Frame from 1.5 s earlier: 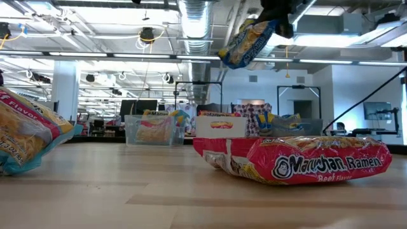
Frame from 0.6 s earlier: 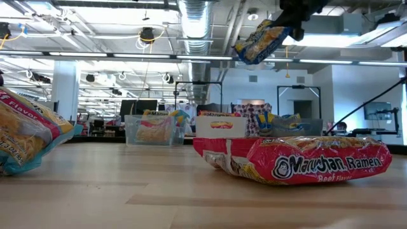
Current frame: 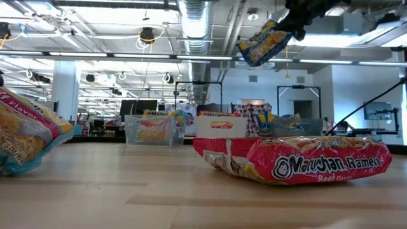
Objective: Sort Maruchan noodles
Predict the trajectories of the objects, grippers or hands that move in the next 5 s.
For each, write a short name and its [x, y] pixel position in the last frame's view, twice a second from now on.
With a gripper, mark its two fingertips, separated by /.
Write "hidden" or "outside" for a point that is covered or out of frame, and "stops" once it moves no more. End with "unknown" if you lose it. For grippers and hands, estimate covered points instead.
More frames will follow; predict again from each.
dark blue ramen packet: [264, 44] [273, 66] [283, 88] [290, 108] [292, 115] [293, 118] [295, 120] [295, 120] [295, 120] [295, 122] [294, 125]
robot's right gripper: [273, 30]/[273, 30] [282, 55]/[282, 55] [295, 76]/[295, 77] [294, 96]/[294, 96] [295, 106]/[298, 108] [296, 101]/[302, 105] [296, 92]/[302, 97] [277, 68]/[282, 73] [283, 99]/[289, 103] [293, 121]/[301, 124] [290, 133]/[298, 135]

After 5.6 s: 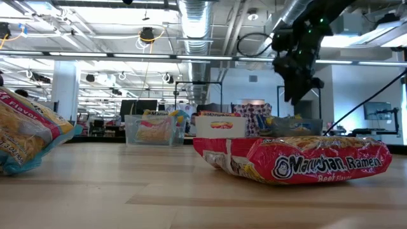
red beef ramen packet: [292, 160] [292, 160] [292, 160] [292, 160] [292, 160] [292, 160] [292, 160] [291, 160] [284, 156] [277, 153] [262, 145]
robot's right gripper: [284, 102]/[291, 105] [278, 84]/[283, 92] [278, 71]/[285, 84] [285, 43]/[291, 65] [283, 8]/[283, 39] [273, 41]/[263, 71] [263, 118]/[255, 132] [264, 141]/[255, 148] [266, 149]/[262, 154] [267, 148]/[267, 148] [239, 111]/[239, 111]

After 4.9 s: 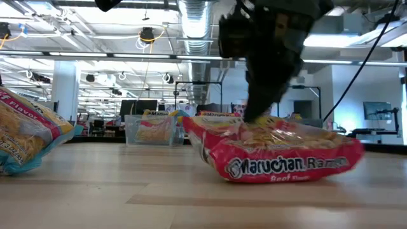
red beef ramen packet: [271, 150] [241, 129] [226, 108] [222, 89] [223, 87] [221, 103] [219, 117] [220, 123] stops
robot's left gripper: outside outside outside outside [147, 7]/[148, 1] [148, 20]/[151, 16] [148, 24]/[150, 20] [146, 26]/[149, 22] [146, 26]/[149, 23] [143, 30]/[148, 26] [142, 24]/[147, 16]
robot's right gripper: [248, 120]/[248, 121] [229, 97]/[229, 97] [219, 81]/[219, 81] [214, 69]/[214, 69] [221, 64]/[222, 64] [215, 88]/[215, 88] [218, 101]/[218, 101] [226, 105]/[229, 105] [226, 88]/[232, 89] [230, 81]/[234, 82] [240, 82]/[245, 84]

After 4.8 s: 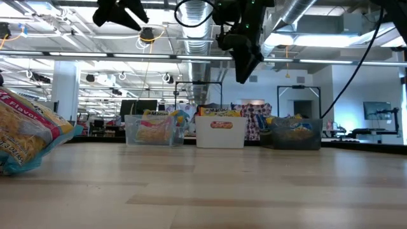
robot's left gripper: [142, 29]/[148, 23] [141, 22]/[146, 14] [137, 16]/[137, 3] [123, 0]/outside outside [85, 19]/outside [57, 29]/[54, 6] [41, 44]/[38, 23] [20, 61]/[13, 40] [10, 77]/outside outside
robot's right gripper: [237, 82]/[241, 83] [243, 74]/[248, 76] [247, 50]/[254, 55] [270, 18]/[279, 29] [314, 20]/[320, 30] [343, 30]/[336, 39] [349, 38]/[335, 43] [345, 30]/[332, 37] [345, 30]/[331, 37] [341, 31]/[328, 38] [330, 36]/[319, 42]

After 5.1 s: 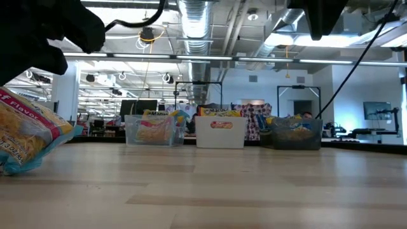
light blue ramen packet: [19, 130] [9, 135] [15, 134] [40, 127] [72, 107] [98, 92] [127, 81] [139, 89] [152, 97] [155, 103] [153, 109]
robot's left gripper: outside outside outside [30, 99]/[30, 99] [75, 78]/[75, 78] [99, 64]/[99, 64] [126, 62]/[126, 62] [148, 70]/[148, 70] [153, 77]/[153, 77] [154, 87]/[154, 87] [151, 94]/[151, 94]
robot's right gripper: [329, 37]/[318, 42] [327, 37]/[317, 43] [319, 42]/[311, 46] [303, 52]/[299, 54] [287, 62]/[287, 61] [284, 66]/[285, 65] [282, 71]/[283, 69] [281, 76]/[283, 74] stops

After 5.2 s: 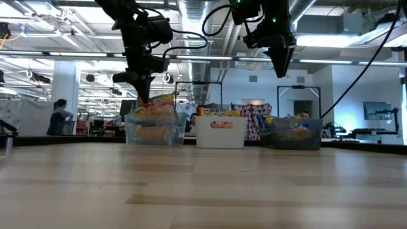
light blue ramen packet: [153, 112] [153, 113] [152, 112] [151, 112] [151, 112] [150, 115] [149, 116] [144, 117] [148, 118] [156, 118] [156, 118]
robot's left gripper: [147, 101]/[147, 101] [148, 100]/[148, 100] [145, 96]/[143, 99] [161, 86]/[160, 86] [164, 102]/[164, 101] [162, 114]/[162, 113] [162, 119]/[161, 119] [148, 123]/[148, 123] [166, 127]/[166, 127] [174, 110]/[174, 110] [180, 114]/[180, 114]

